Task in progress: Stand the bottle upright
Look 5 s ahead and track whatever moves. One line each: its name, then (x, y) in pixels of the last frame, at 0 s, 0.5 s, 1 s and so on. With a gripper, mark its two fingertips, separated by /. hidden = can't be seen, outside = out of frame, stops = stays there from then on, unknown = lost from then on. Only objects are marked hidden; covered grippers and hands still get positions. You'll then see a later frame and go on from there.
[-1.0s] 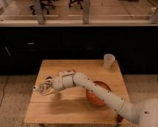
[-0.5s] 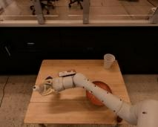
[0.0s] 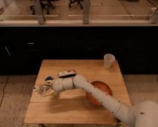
clear plastic bottle with white cap: (45, 89) (46, 89) (48, 89) (49, 90) (50, 90) (51, 90) (52, 90) (52, 89) (52, 89) (51, 89) (49, 89)
robot's right gripper: (42, 87)/(42, 86) (43, 87)/(43, 86) (45, 88)/(45, 86) (46, 88)/(46, 87) (47, 88)/(48, 87) (49, 88)/(49, 87) (50, 86)/(50, 85) (50, 86)/(50, 85) (49, 86)/(50, 85) (48, 86)/(48, 85) (46, 86)/(46, 85)

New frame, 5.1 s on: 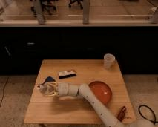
clear plastic bottle with white cap: (48, 89) (46, 90) (45, 91) (45, 91) (45, 92) (45, 92) (45, 92) (46, 92) stops
robot's right gripper: (46, 87)/(46, 85) (43, 88)/(43, 86) (42, 88)/(42, 87) (41, 89)/(42, 88) (42, 89)/(42, 88) (42, 89)/(42, 88) (42, 90)/(42, 88) (41, 93)/(43, 85) (41, 99)/(45, 81) stops

